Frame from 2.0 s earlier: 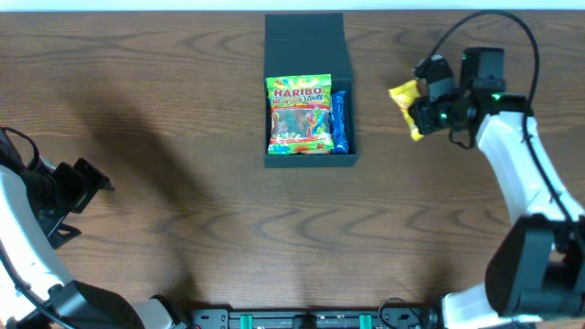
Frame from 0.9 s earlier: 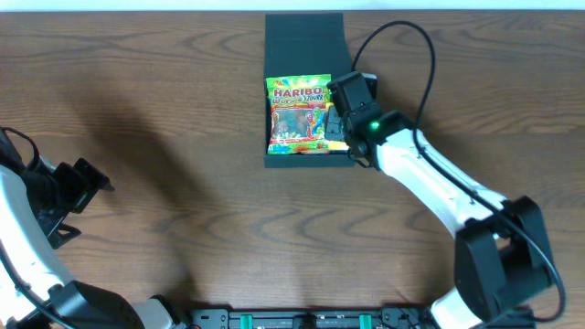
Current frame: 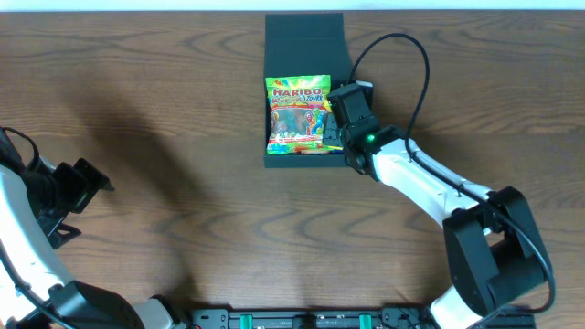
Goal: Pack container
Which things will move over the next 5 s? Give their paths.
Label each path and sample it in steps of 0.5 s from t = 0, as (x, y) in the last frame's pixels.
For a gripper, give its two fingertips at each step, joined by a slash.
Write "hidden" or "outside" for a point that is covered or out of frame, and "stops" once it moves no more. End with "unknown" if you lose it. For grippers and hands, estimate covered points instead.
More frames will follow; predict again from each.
yellow snack packet: (335, 122) (335, 121) (336, 121) (336, 121) (339, 122) (340, 122) (339, 122) (335, 127) (325, 176) (343, 194) (350, 192)
dark green box with hinged lid: (309, 92) (309, 92) (309, 92) (309, 92) (309, 92) (309, 92) (309, 92) (309, 96) (325, 133) (330, 152) (331, 149)
green Haribo candy bag: (299, 114) (299, 114) (299, 114) (299, 114) (299, 114) (299, 114) (299, 114) (298, 119) (299, 154) (308, 175) (311, 174)
right gripper: (324, 130)/(344, 128) (327, 130)/(344, 128) (333, 133)/(345, 131) (331, 133)/(340, 132) (337, 137)/(344, 135) (336, 144)/(343, 143) (327, 153)/(333, 152) (322, 154)/(327, 154) (311, 195)/(316, 195) (324, 218)/(330, 218) (358, 193)/(361, 190)

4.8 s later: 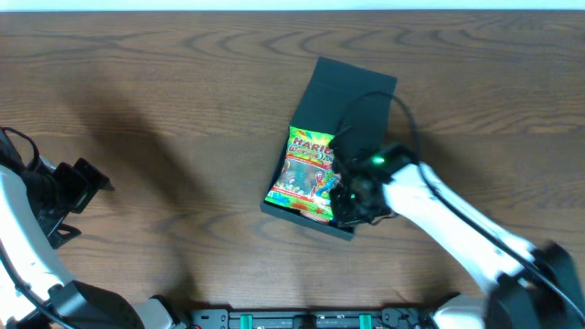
dark green box with hinged lid: (331, 149) (331, 149) (331, 149) (326, 154) (321, 159) stops
green Haribo candy bag: (311, 174) (311, 174) (311, 174) (313, 182) (314, 191) stops
right gripper: (338, 207)/(343, 204) (388, 174)/(388, 168) (370, 162)/(370, 157) (364, 162)/(364, 157) (358, 162)/(357, 156) (354, 162)/(353, 156) (360, 159)/(360, 154) (389, 147)/(389, 143) (400, 141)/(400, 137) (379, 126)/(379, 122) (368, 126)/(368, 123)

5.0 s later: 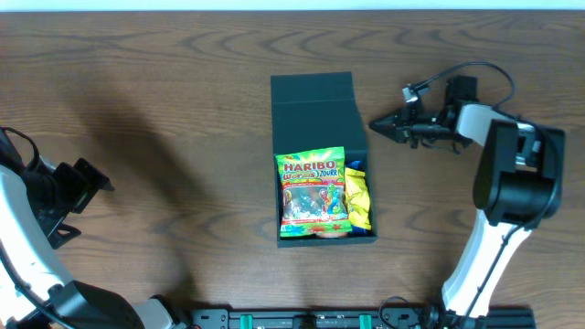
dark green box with hinged lid: (322, 160) (319, 157) (320, 156) (321, 154) (326, 195) (325, 199) (325, 199) (325, 199) (325, 199) (309, 167) (294, 145)
right gripper: (368, 126)/(368, 123) (346, 114)/(346, 111) (351, 90)/(351, 86) (356, 65)/(356, 62) (366, 77)/(366, 71) (346, 168)/(346, 163) (338, 205)/(339, 200) (337, 224)/(338, 219) (335, 243)/(336, 239) (317, 211)/(321, 208) (278, 185)/(281, 181)

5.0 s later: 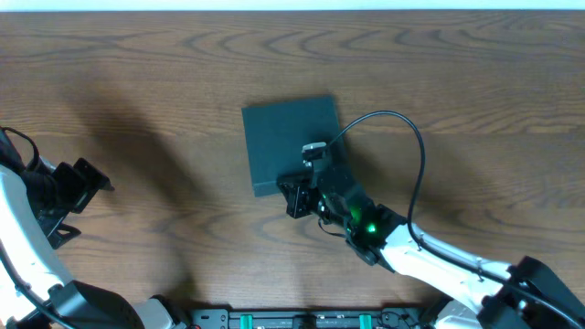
right gripper: (278, 185)/(281, 181) (301, 182)/(304, 179) (291, 161)/(294, 158) (282, 141)/(284, 136) (243, 117)/(247, 113) (231, 117)/(236, 113) (241, 121)/(245, 118) (251, 124)/(256, 121) (259, 114)/(264, 110) (301, 155)/(307, 151) (313, 187)/(319, 184)

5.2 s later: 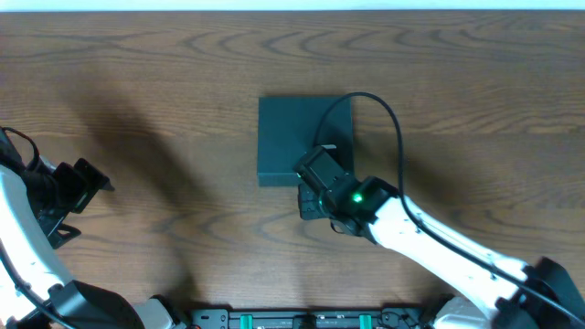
dark green box with hinged lid: (304, 141) (304, 141) (305, 134) (305, 130) (305, 126) stops
right gripper: (309, 198)/(315, 196) (302, 188)/(308, 186) (300, 181)/(307, 179) (300, 176)/(307, 175) (301, 173)/(308, 172) (301, 170)/(309, 169) (365, 138)/(400, 133) (429, 115)/(492, 105) (437, 152)/(495, 148) (428, 170)/(483, 168) (419, 176)/(474, 174)

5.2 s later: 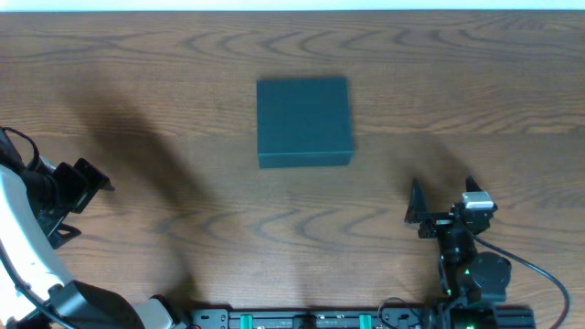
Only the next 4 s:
left gripper: (113, 189)/(80, 233) (114, 192)/(80, 234) (112, 78)/(182, 97) (134, 139)/(196, 156) (140, 179)/(191, 179) (136, 180)/(187, 179) stops

